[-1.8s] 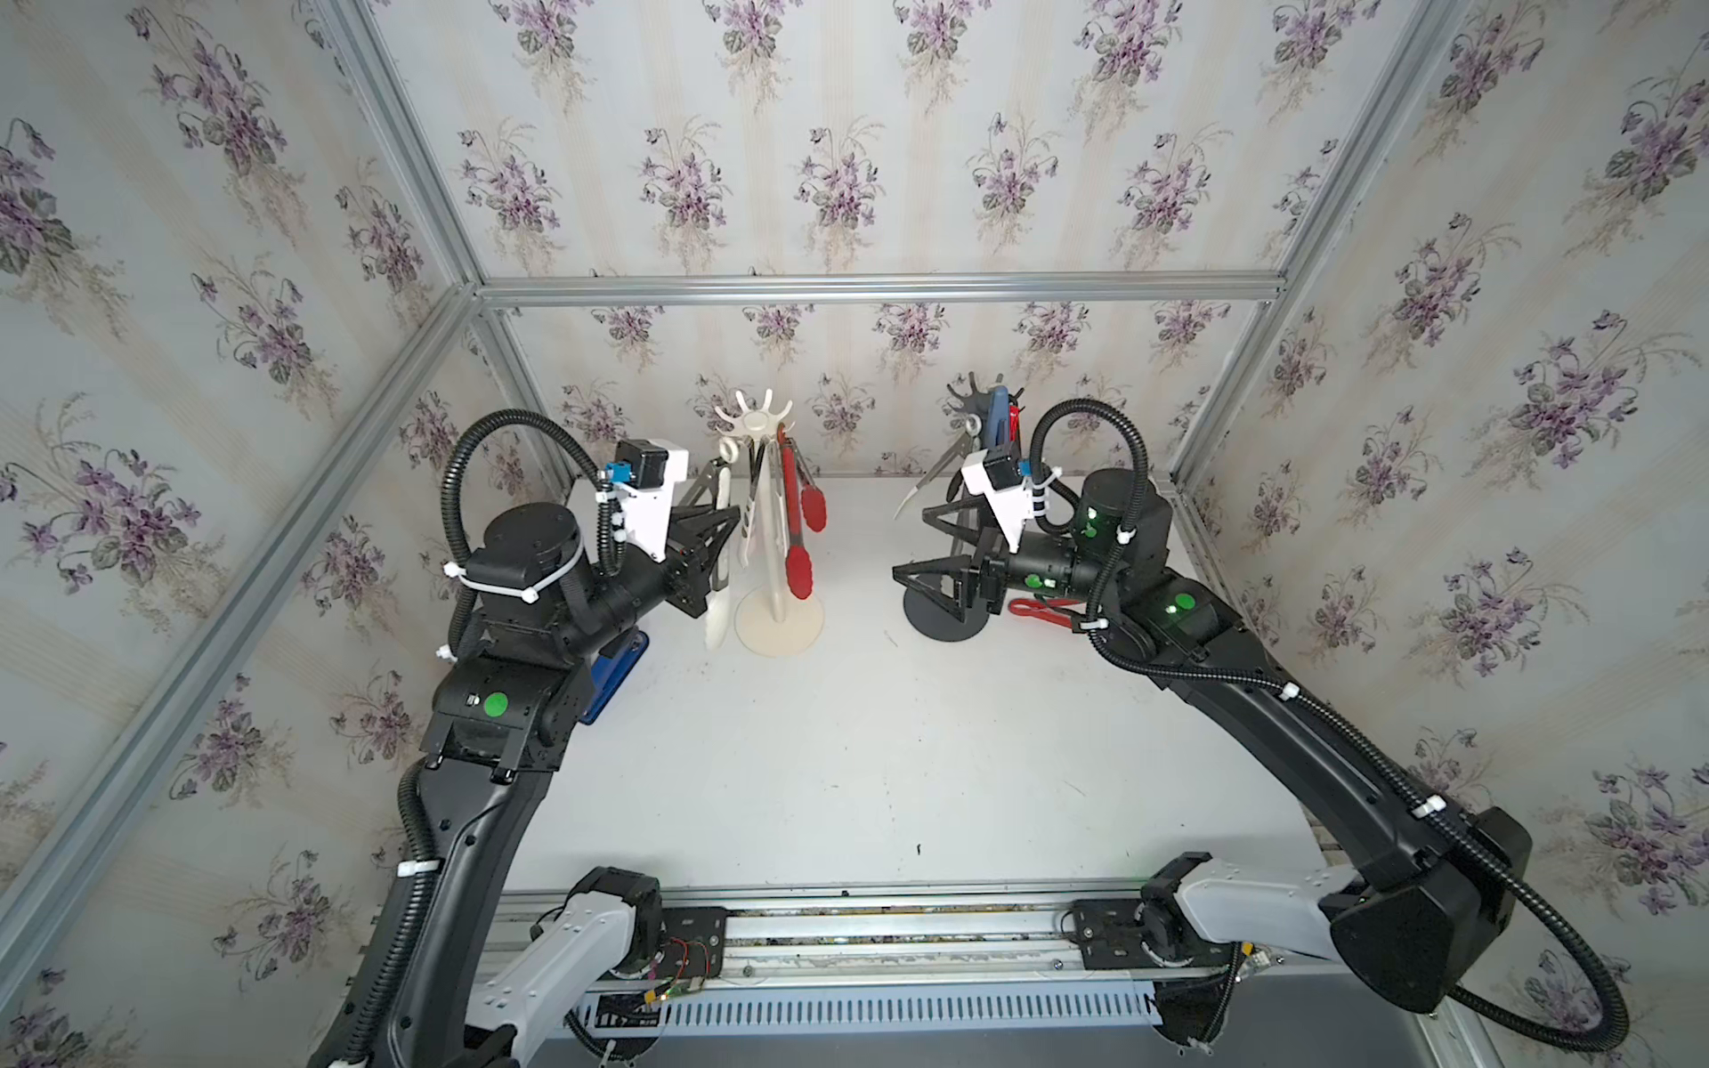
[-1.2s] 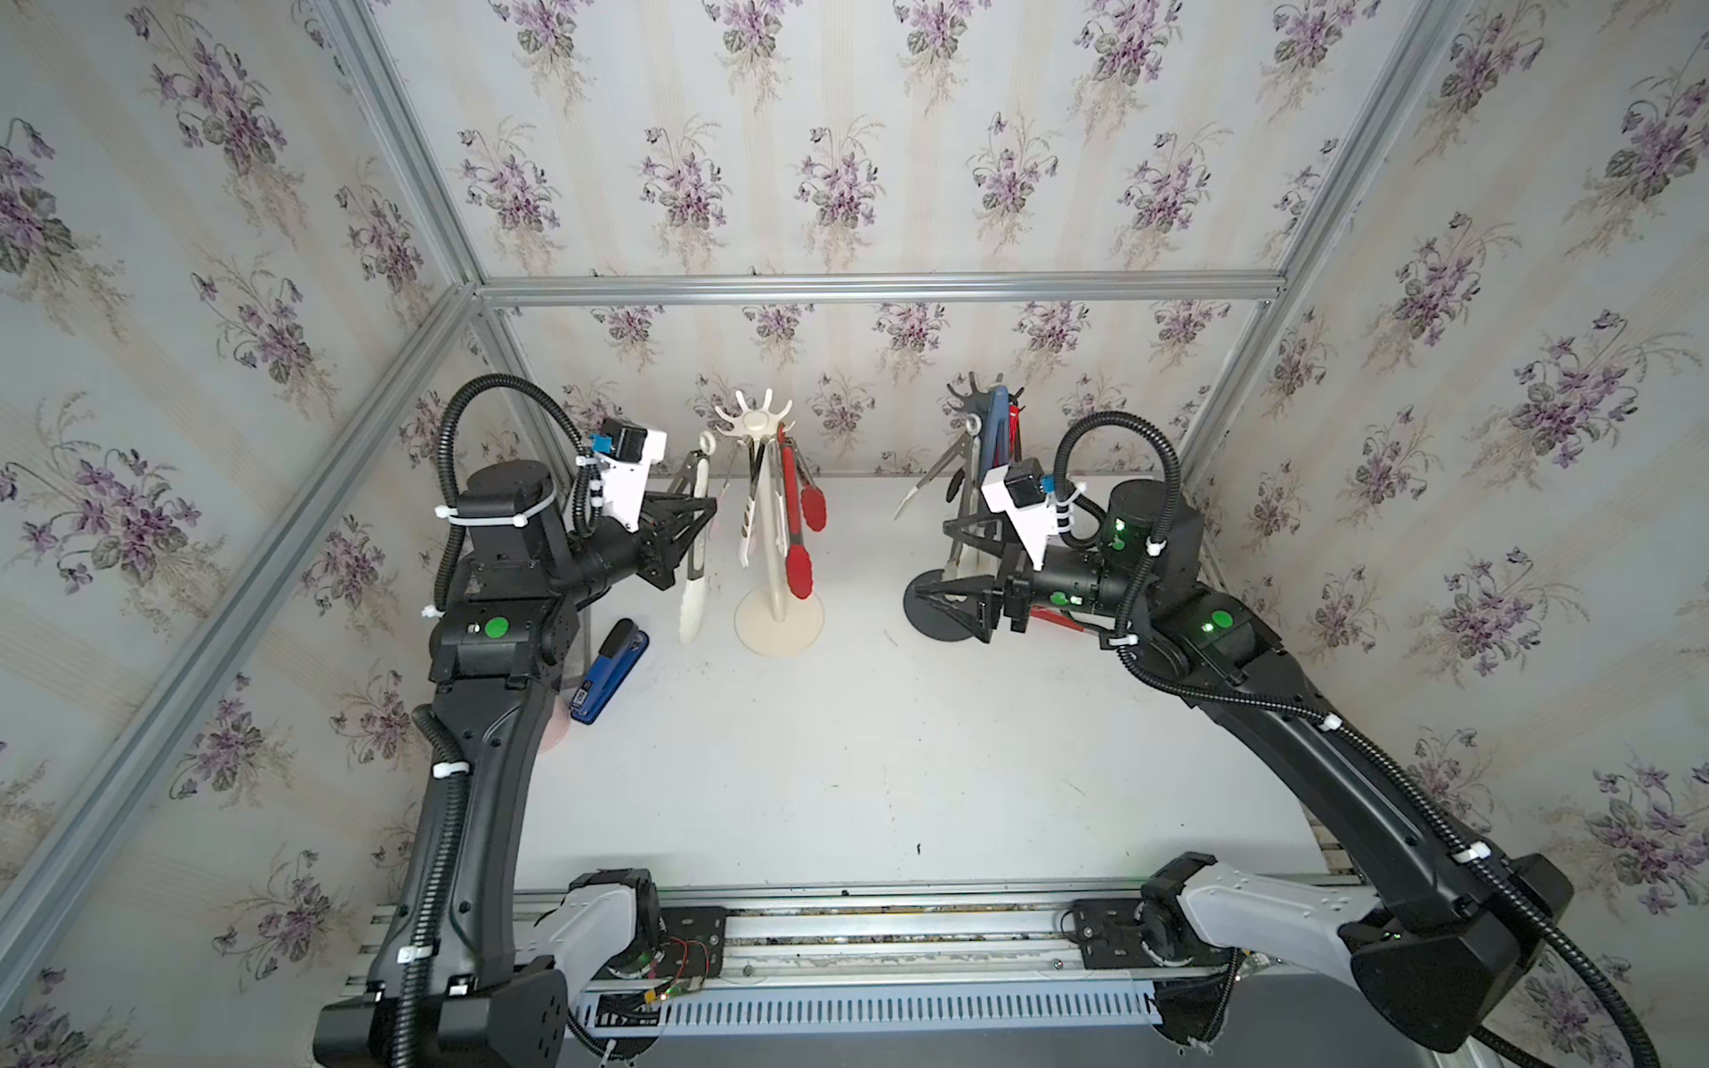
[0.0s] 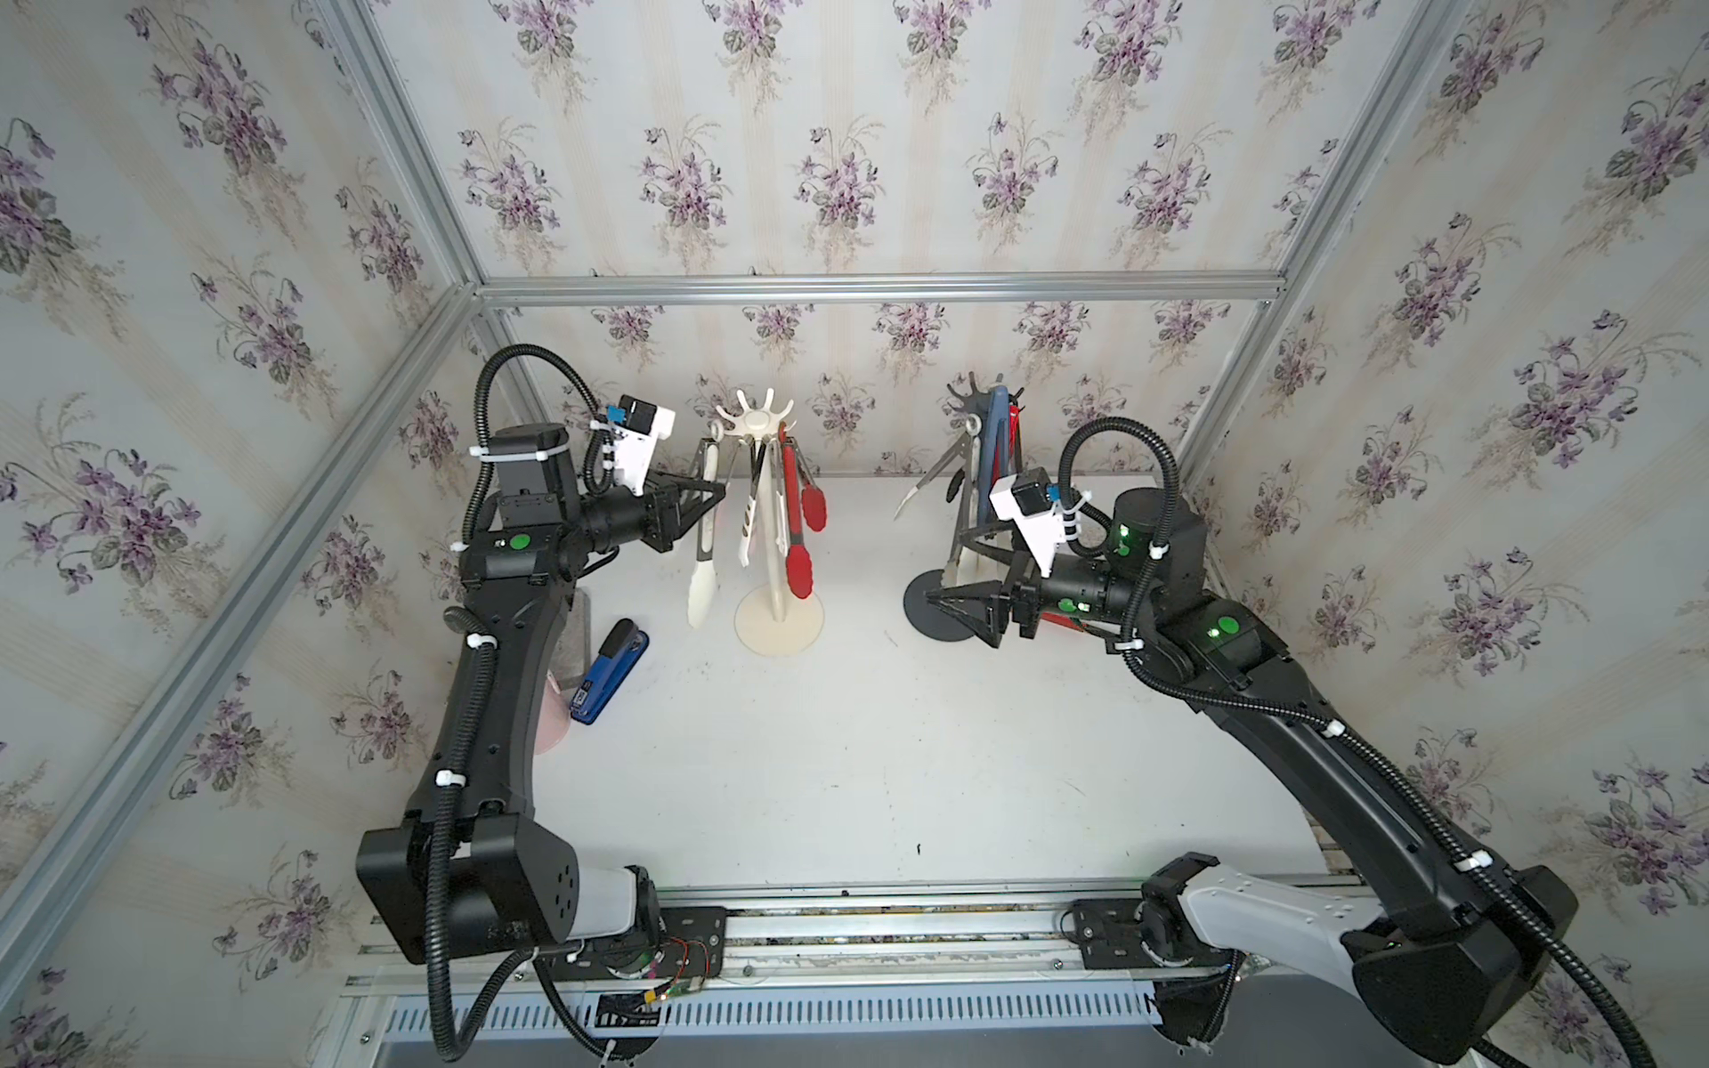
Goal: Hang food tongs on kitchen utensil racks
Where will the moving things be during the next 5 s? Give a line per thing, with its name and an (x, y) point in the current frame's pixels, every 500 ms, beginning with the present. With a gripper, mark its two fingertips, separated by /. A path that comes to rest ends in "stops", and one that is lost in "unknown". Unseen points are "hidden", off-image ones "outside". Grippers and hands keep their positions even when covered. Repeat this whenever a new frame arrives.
robot's left gripper: (717, 487)/(721, 490) (720, 485)/(724, 487) (723, 496)/(728, 498) (706, 489)/(739, 502) (669, 477)/(725, 493) (655, 473)/(719, 491) (674, 510)/(741, 534) (674, 537)/(742, 562) stops
robot's right gripper: (929, 594)/(958, 539) (931, 595)/(958, 538) (932, 598)/(959, 541) (945, 584)/(979, 536) (1055, 543)/(1100, 547) (1063, 592)/(1114, 604) (1067, 631)/(1115, 625) (1074, 642)/(1114, 630) (1076, 641)/(1096, 635) (1066, 636)/(1072, 634) (1071, 627)/(1073, 626)

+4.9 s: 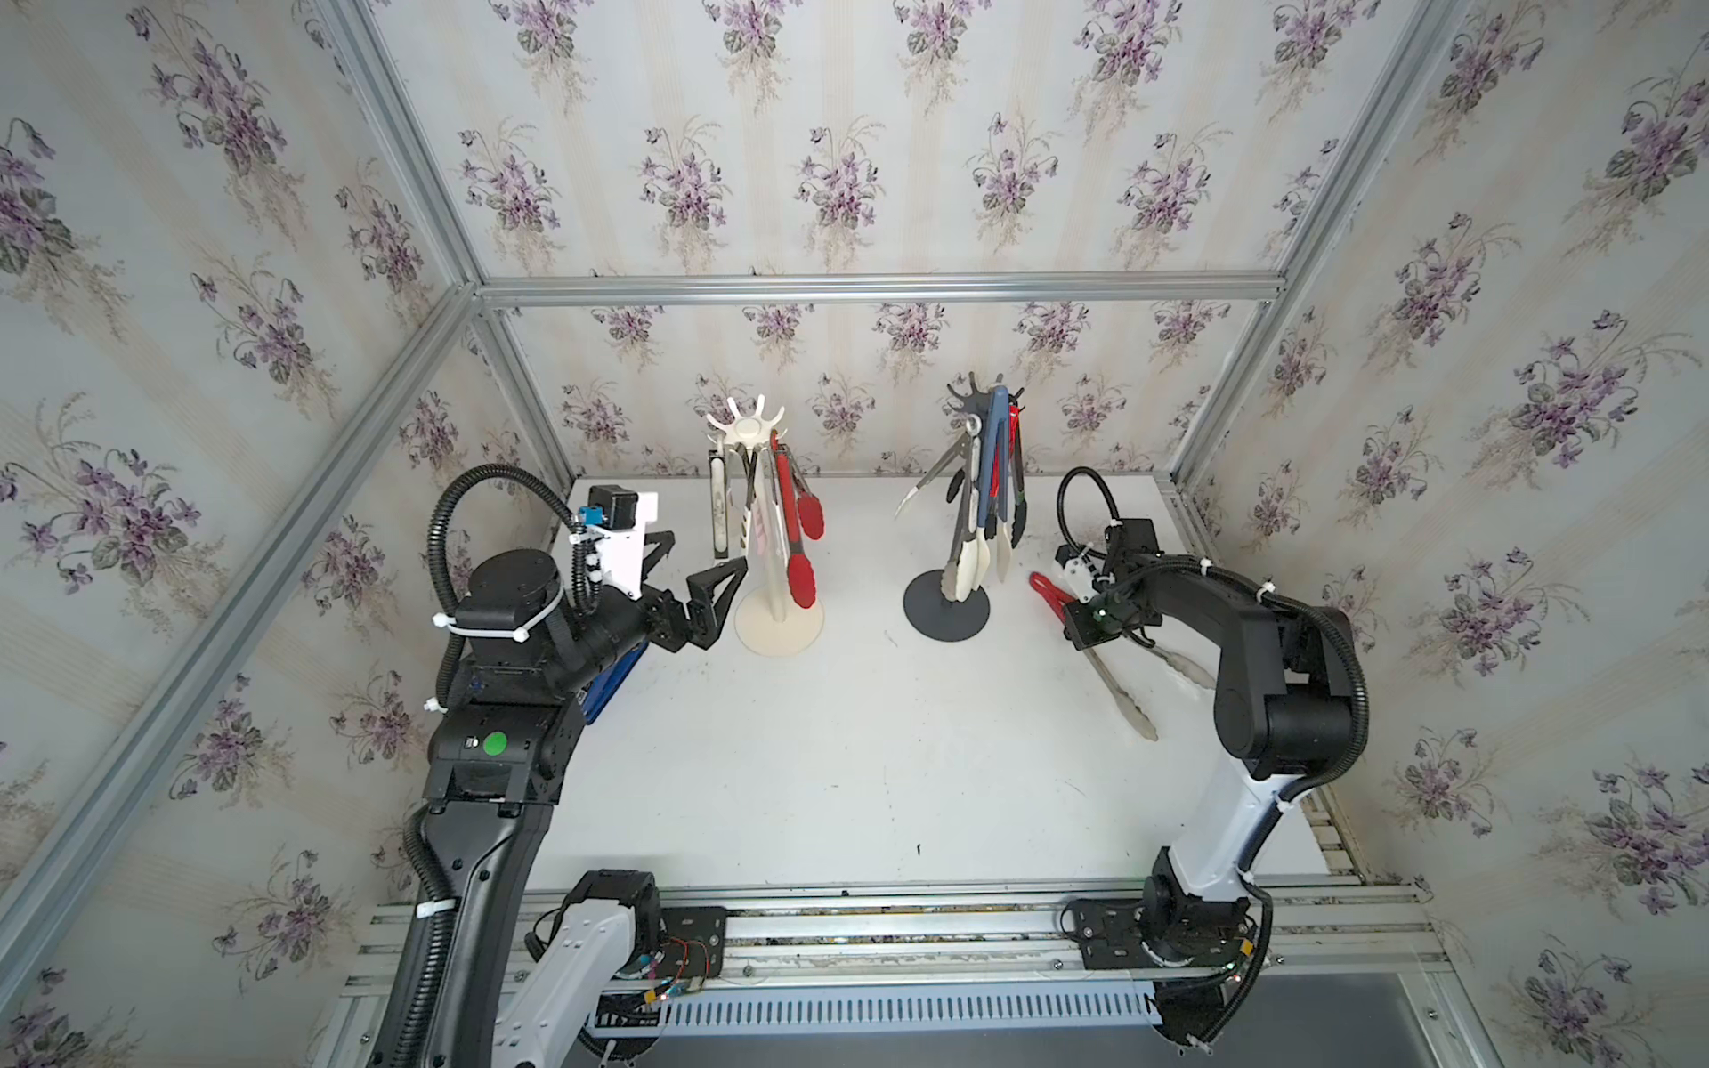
red-handled steel tongs: (1114, 643) (1138, 581) (1160, 522) (1130, 463) (1063, 438) (1009, 414) (1007, 406) (993, 414) (991, 444) (986, 465) (982, 473)
robot's left gripper: (674, 536)/(743, 564) (672, 522)/(742, 550) (686, 486)/(754, 513) (731, 458)/(792, 496) (807, 431)/(852, 480) (881, 381)/(911, 425) (921, 366)/(946, 413) (938, 366)/(970, 412) (949, 370)/(981, 414) (970, 407)/(984, 435) (978, 421)/(983, 432)
robot's right gripper: (1069, 634)/(1071, 633) (1100, 568)/(1103, 568) (1134, 495)/(1137, 494) (1112, 441)/(1114, 440) (1039, 429)/(1039, 427) (996, 406)/(995, 403) (993, 398)/(993, 395) (982, 400)/(981, 398) (981, 428)/(979, 427) (976, 445)/(974, 444) (974, 455)/(972, 454)

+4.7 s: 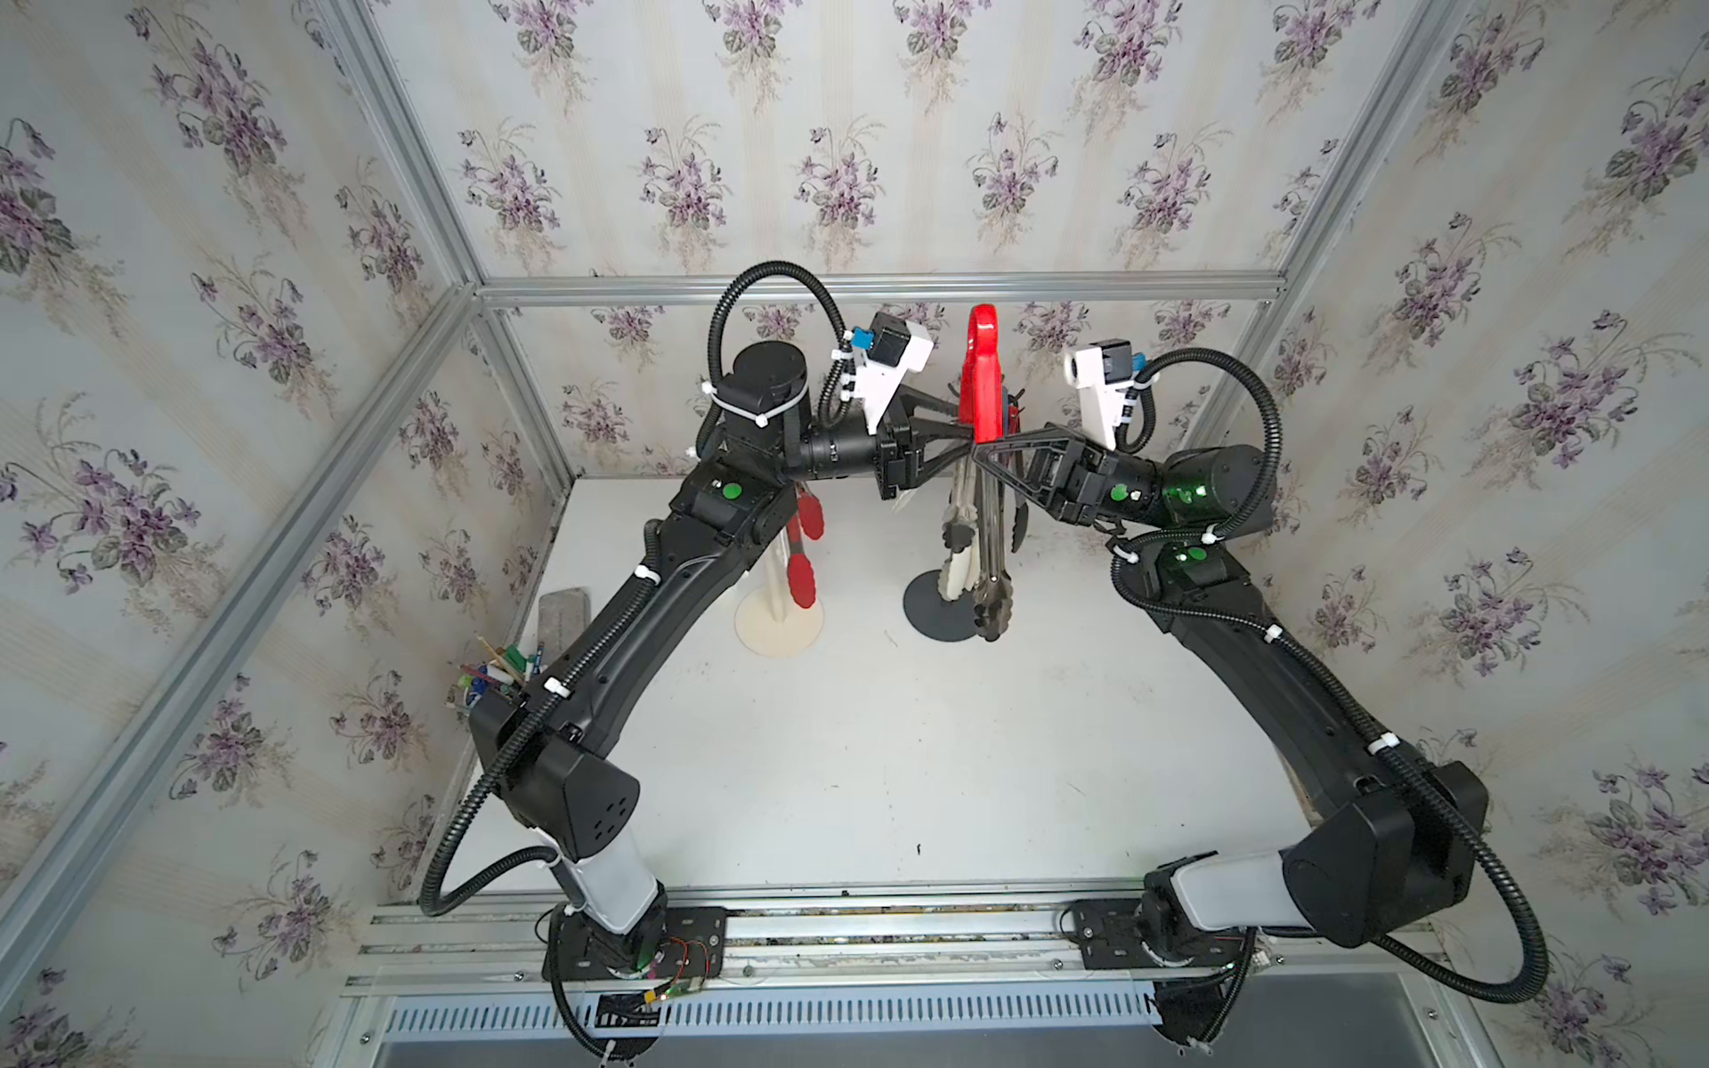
red-handled steel tongs: (983, 470) (982, 475) (981, 479) (967, 484) (905, 489) (766, 491) (692, 501) (659, 506) (650, 495) (670, 479) (707, 493)
robot's left gripper: (975, 415)/(984, 435) (981, 428)/(982, 430) (980, 426)/(982, 430) (964, 426)/(966, 430) (893, 428)/(894, 432) (739, 443)/(743, 447) (659, 463)/(664, 466) (631, 468)/(635, 472) (632, 455)/(635, 458) (664, 429)/(665, 432) (707, 454)/(708, 456)
robot's right gripper: (974, 450)/(972, 449) (974, 458)/(972, 456) (976, 463)/(971, 446) (991, 463)/(998, 434) (1016, 468)/(1039, 445) (1022, 472)/(1048, 450) (1021, 475)/(1048, 452) (1013, 467)/(1040, 447) (1002, 470)/(1032, 454) (994, 484)/(1027, 471) (997, 495)/(1031, 480)

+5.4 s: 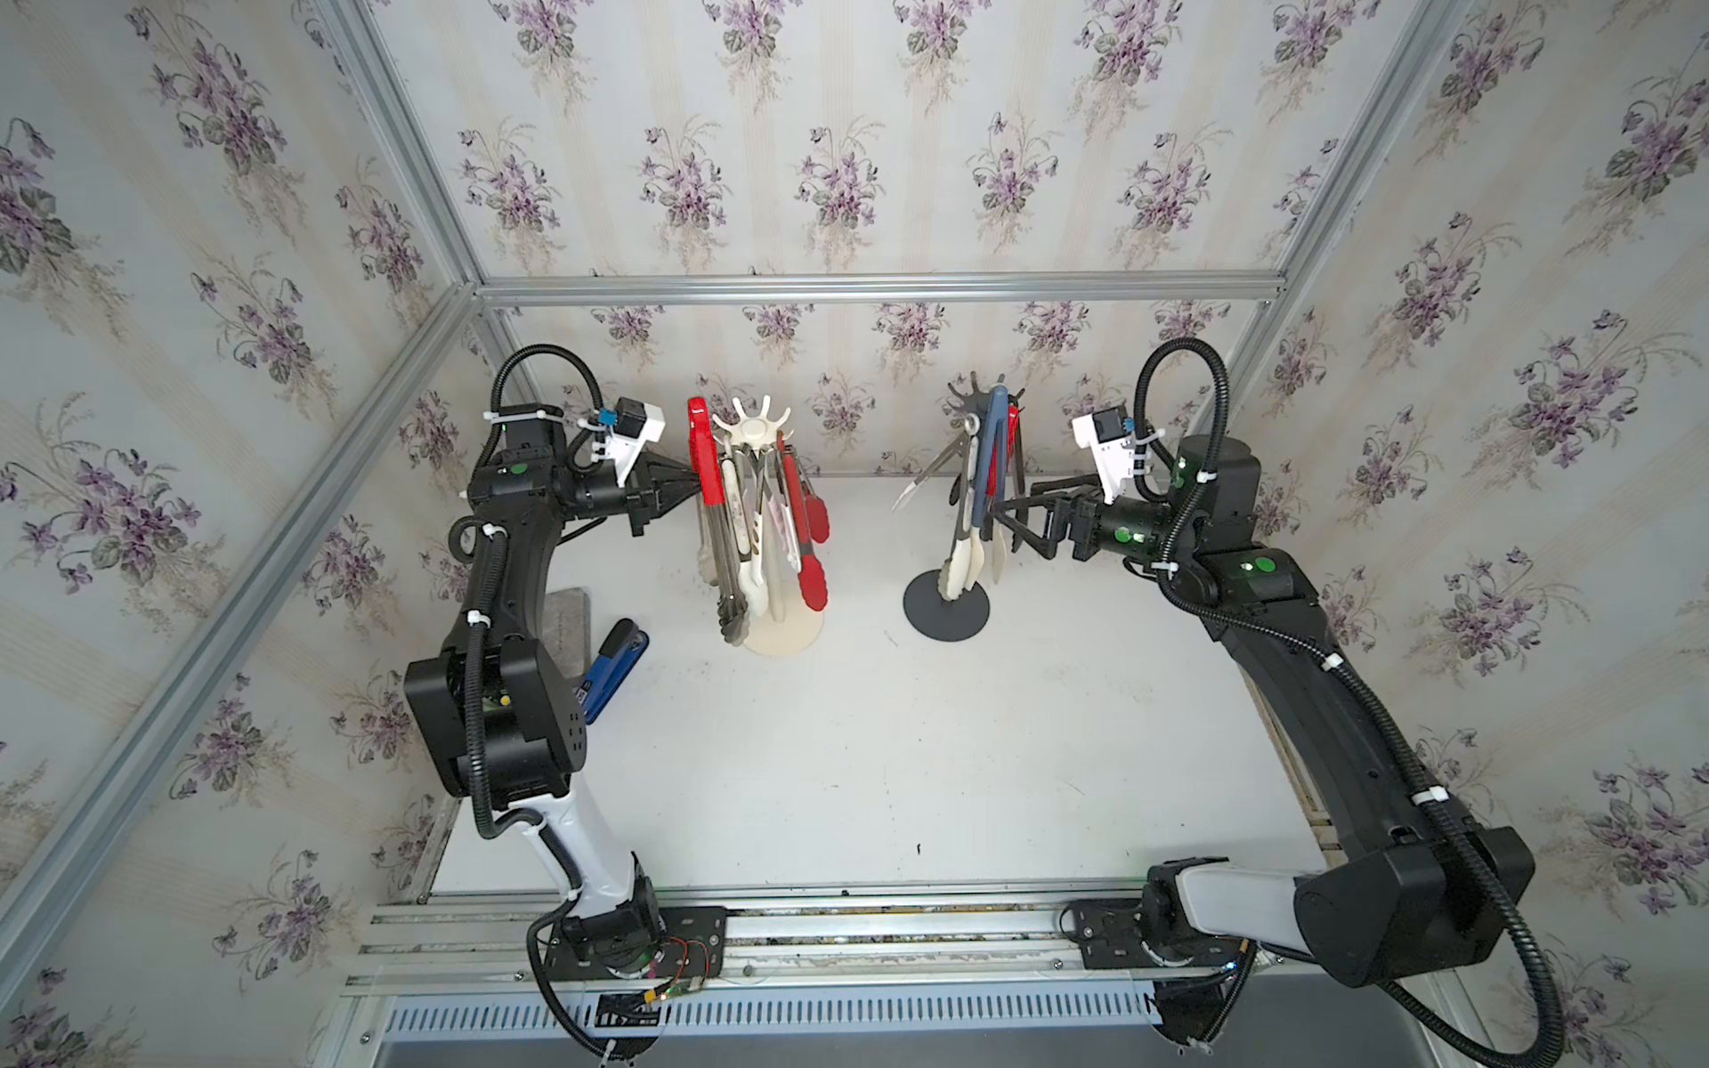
white-tipped tongs: (742, 529) (751, 532) (764, 534) (766, 537) (774, 537) (778, 537) (779, 537) (782, 536) (771, 543) stops
red-handled steel tongs: (713, 518) (720, 527) (726, 539) (722, 550) (725, 560) (726, 564) (726, 565) (725, 567) (709, 558) stops
robot's left gripper: (711, 475)/(712, 478) (716, 485)/(717, 488) (721, 497)/(722, 500) (716, 510)/(718, 513) (720, 523)/(721, 525) (714, 519)/(715, 521) (713, 524)/(715, 527) (722, 535)/(724, 537) (678, 509)/(716, 545) (625, 505)/(679, 536) (592, 543)/(660, 551)
robot's right gripper: (997, 508)/(1031, 492) (995, 514)/(1028, 498) (982, 519)/(1010, 499) (974, 543)/(1000, 520) (970, 558)/(995, 531) (966, 561)/(991, 533) (961, 565)/(985, 537) (958, 575)/(982, 545) (959, 572)/(983, 541) (963, 559)/(999, 529) (998, 561)/(1049, 539)

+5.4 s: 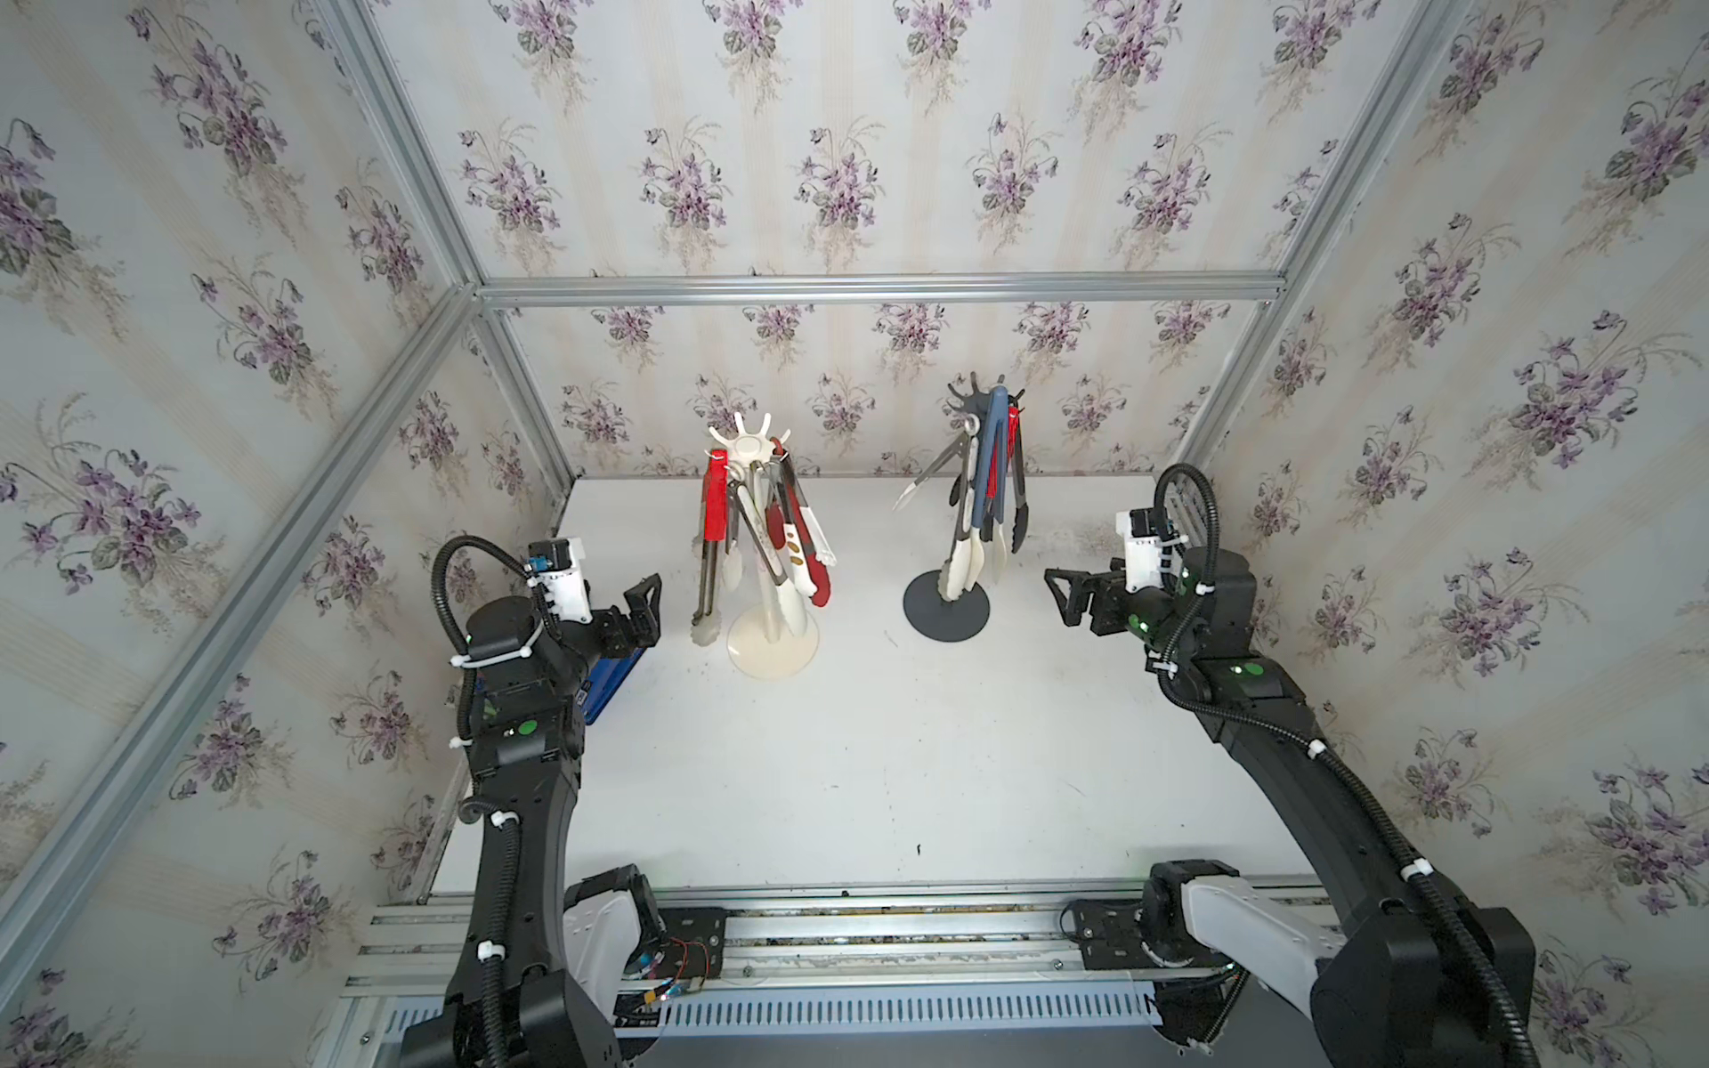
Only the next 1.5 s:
robot's left gripper: (590, 583)/(658, 580) (617, 627)/(686, 622) (650, 641)/(716, 641) (673, 621)/(738, 627)
robot's right gripper: (1048, 573)/(1109, 564) (1085, 595)/(1148, 603) (1081, 609)/(1144, 615) (1067, 607)/(1129, 608)

